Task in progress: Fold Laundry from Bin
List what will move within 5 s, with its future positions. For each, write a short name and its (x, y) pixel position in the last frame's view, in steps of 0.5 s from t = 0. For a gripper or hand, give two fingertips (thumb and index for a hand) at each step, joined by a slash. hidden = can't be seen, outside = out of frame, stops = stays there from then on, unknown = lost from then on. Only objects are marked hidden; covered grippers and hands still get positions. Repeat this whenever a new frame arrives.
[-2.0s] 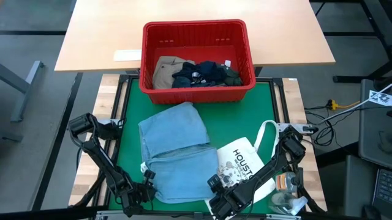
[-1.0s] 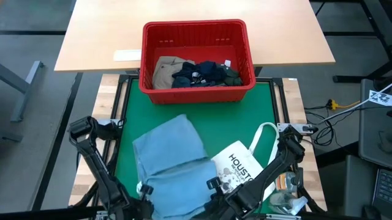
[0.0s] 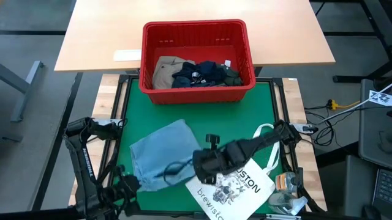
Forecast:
light blue jeans: (165, 157) (167, 152) (166, 143) (164, 136) (162, 134) (161, 133) (160, 132) (161, 133) (163, 136) (164, 138) (170, 146)
robot's left gripper: (140, 181)/(141, 184) (139, 171)/(140, 173) (133, 156)/(135, 157) (132, 144)/(134, 145) (131, 138)/(133, 139) (130, 136)/(132, 136) (128, 135)/(133, 136) (126, 134)/(133, 136) (145, 144)/(152, 148) (157, 156)/(163, 160) (168, 176)/(172, 181)
robot's right gripper: (201, 158)/(202, 157) (197, 139)/(197, 138) (189, 125)/(190, 124) (184, 111)/(185, 111) (182, 104)/(182, 104) (183, 103)/(183, 102) (182, 104)/(182, 104) (182, 106)/(185, 101) (182, 117)/(183, 112) (190, 135)/(191, 130) (201, 147)/(200, 141)

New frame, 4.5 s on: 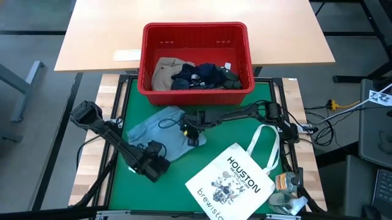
light blue jeans: (164, 138) (170, 146) (176, 153) (178, 156) (178, 156) (178, 156) (179, 156) (181, 156) (179, 152) (171, 144) (163, 136)
robot's left gripper: (157, 156)/(163, 160) (168, 176)/(172, 181) (150, 156)/(155, 162) (150, 156)/(155, 162) (148, 150)/(151, 157) (152, 154)/(155, 159) (153, 155)/(156, 158) (155, 156)/(156, 158) (158, 157)/(158, 157) (143, 143)/(143, 143) (136, 135)/(136, 135)
robot's right gripper: (190, 135)/(191, 130) (201, 147)/(200, 141) (189, 135)/(187, 129) (188, 131)/(187, 126) (190, 131)/(189, 126) (191, 132)/(190, 126) (192, 131)/(191, 127) (190, 126)/(190, 126) (190, 124)/(190, 124) (175, 115)/(175, 115) (178, 109)/(178, 109)

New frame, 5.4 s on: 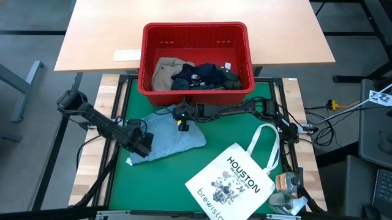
light blue jeans: (164, 134) (164, 134) (164, 134) (164, 134) (165, 135) (171, 143) (176, 151) stops
robot's left gripper: (136, 133)/(137, 134) (132, 133)/(137, 134) (141, 135)/(145, 136) (158, 151)/(161, 153) (154, 152)/(157, 154) (157, 172)/(160, 174) (163, 164)/(166, 166) (163, 150)/(166, 152) (157, 141)/(160, 143) stops
robot's right gripper: (179, 107)/(179, 107) (180, 106)/(181, 102) (187, 111)/(187, 106) (193, 135)/(192, 131) (196, 142)/(195, 137) (208, 155)/(207, 151) (198, 135)/(197, 130) (194, 125)/(194, 121) (193, 125)/(193, 120) (195, 124)/(195, 123) (186, 115)/(186, 115)

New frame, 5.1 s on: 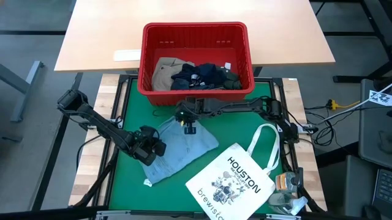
robot's left gripper: (158, 139)/(162, 141) (158, 140)/(161, 142) (160, 139)/(163, 142) (169, 146)/(171, 149) (172, 158)/(175, 161) (167, 157)/(169, 160) (165, 157)/(168, 160) (171, 157)/(174, 160) (176, 142)/(178, 145) (177, 136)/(180, 139) (177, 137)/(180, 139)
robot's right gripper: (184, 114)/(184, 114) (186, 112)/(186, 109) (189, 111)/(189, 104) (193, 130)/(193, 123) (202, 145)/(201, 139) (202, 150)/(202, 144) (198, 148)/(197, 141) (195, 109)/(194, 101) (215, 59)/(218, 53) (216, 62)/(219, 58) (211, 64)/(215, 61)

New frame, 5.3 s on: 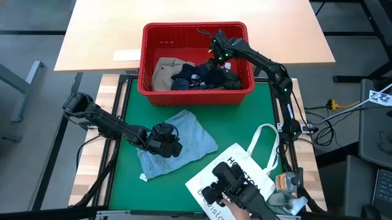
navy blue garment: (201, 75) (201, 75) (200, 75) (199, 74) (197, 71) (199, 71) (209, 69) (214, 67) (211, 63) (216, 63) (212, 63)
human hand: (222, 200)/(230, 195) (222, 202)/(231, 196) (219, 200)/(227, 194) (221, 200)/(229, 195) (221, 208)/(230, 204) outside outside outside outside outside outside
robot's left gripper: (177, 137)/(180, 139) (177, 137)/(180, 139) (177, 137)/(180, 139) (177, 136)/(180, 139) (177, 136)/(180, 138) (178, 126)/(181, 129) (182, 121)/(186, 123) (200, 112)/(202, 117) (200, 110)/(203, 119) (199, 108)/(203, 116) (200, 104)/(203, 113)
robot's right gripper: (212, 64)/(216, 62) (214, 67)/(218, 65) (210, 69)/(214, 67) (208, 64)/(208, 64) (202, 55)/(202, 55) (202, 44)/(203, 44) (218, 42)/(218, 41) (222, 32)/(221, 31) (224, 22)/(224, 21) stops

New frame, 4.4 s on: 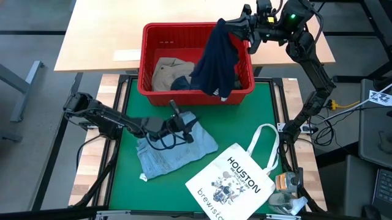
navy blue garment: (216, 63) (213, 63) (212, 62) (211, 64) (208, 74) (207, 72) (207, 73) (206, 71) (207, 72) (207, 77) (208, 81)
robot's left gripper: (198, 107)/(202, 116) (200, 106)/(203, 115) (199, 100)/(203, 109) (201, 101)/(205, 110) (202, 102)/(205, 112) (201, 98)/(205, 108) (202, 102)/(205, 111) (200, 98)/(203, 104) (201, 102)/(202, 103) (202, 105)/(202, 105) (202, 106)/(202, 106)
robot's right gripper: (224, 22)/(224, 21) (224, 22)/(224, 21) (226, 18)/(226, 18) (223, 22)/(223, 21) (217, 31)/(217, 30) (215, 31)/(215, 31) (215, 28)/(215, 27) (214, 29)/(214, 28) (211, 37)/(211, 36) (212, 41)/(212, 40) (213, 43)/(213, 43)

